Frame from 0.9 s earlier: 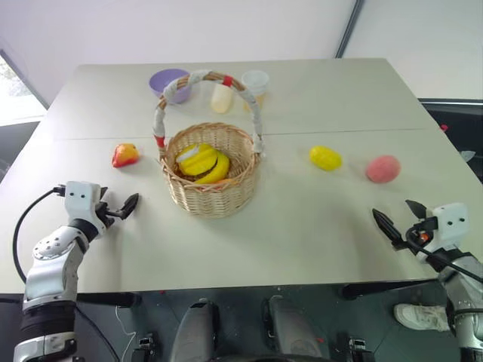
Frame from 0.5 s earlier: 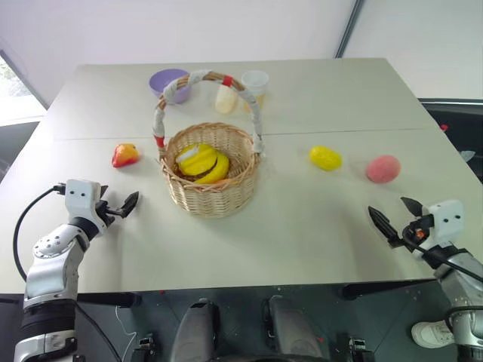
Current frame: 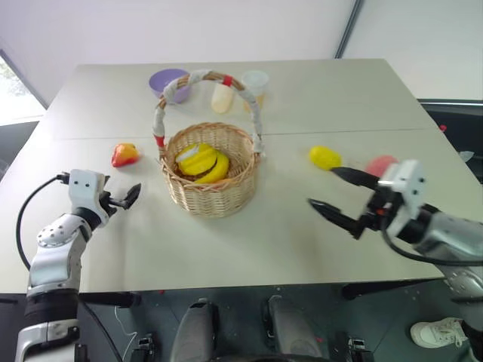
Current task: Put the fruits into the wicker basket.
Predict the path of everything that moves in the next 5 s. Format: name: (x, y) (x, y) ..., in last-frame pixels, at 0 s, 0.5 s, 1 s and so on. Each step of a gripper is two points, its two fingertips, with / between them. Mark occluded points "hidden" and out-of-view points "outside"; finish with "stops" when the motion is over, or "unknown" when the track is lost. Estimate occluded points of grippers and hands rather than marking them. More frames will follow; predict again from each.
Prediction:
red and yellow pear: (125, 155) (125, 155) (126, 154) (142, 154) (190, 152) (217, 158) (238, 164) stops
yellow lemon: (325, 158) (325, 158) (325, 158) (325, 158) (325, 158) (325, 158) (325, 158) (314, 154) (272, 155) (246, 152) (220, 150)
left gripper: (109, 176)/(140, 183) (111, 158)/(142, 162) (116, 151)/(140, 154) (135, 147)/(158, 159) (183, 144)/(206, 167) (215, 156)/(234, 186) (239, 167)/(255, 202) (206, 158)/(224, 188) (208, 158)/(226, 189) (231, 159)/(248, 194) (254, 160)/(269, 199)
right gripper: (307, 199)/(330, 169) (258, 200)/(275, 161) (236, 199)/(254, 158) (242, 194)/(260, 153) (259, 186)/(277, 151) (288, 172)/(310, 150) (312, 161)/(336, 149) (300, 162)/(313, 142) (295, 168)/(308, 145) (328, 169)/(350, 152) (361, 170)/(392, 159)

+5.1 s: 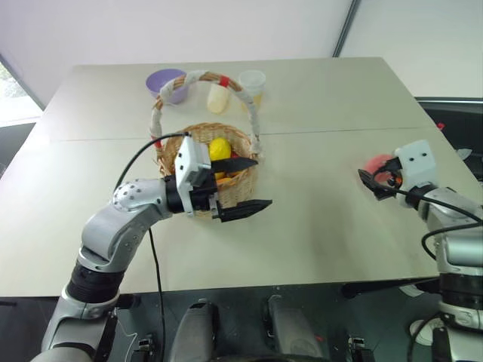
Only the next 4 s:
red and yellow pear: (235, 164) (235, 164) (235, 164) (241, 163) (241, 163) (239, 164) (269, 159) (320, 151) (370, 143)
yellow lemon: (220, 150) (220, 150) (220, 150) hidden (226, 149) (224, 149) (256, 143) (311, 135) (366, 126)
pink peach: (380, 168) (374, 159) (368, 149) (223, 144) (202, 167) (188, 169) (222, 160) (282, 144) (342, 128)
wicker basket: (208, 158) (208, 158) (208, 158) (214, 158) (214, 158) (212, 158) (245, 150) (301, 136) (358, 123)
bunch of bananas: (200, 163) (200, 163) (200, 163) (205, 163) (205, 163) (204, 163) (235, 154) (287, 141) (339, 128)
left gripper: (258, 162)/(272, 201) (243, 159)/(259, 197) (228, 155)/(246, 193) (184, 163)/(202, 194) (180, 161)/(199, 191) (179, 159)/(199, 186) (178, 157)/(199, 183) (177, 156)/(199, 179) (176, 154)/(199, 175)
right gripper: (358, 169)/(390, 158) (355, 163)/(387, 151) (352, 158)/(383, 143) (214, 164)/(232, 137) (219, 167)/(239, 127) (240, 145)/(261, 129) (282, 135)/(302, 131) (337, 130)/(365, 130) (393, 125)/(428, 130)

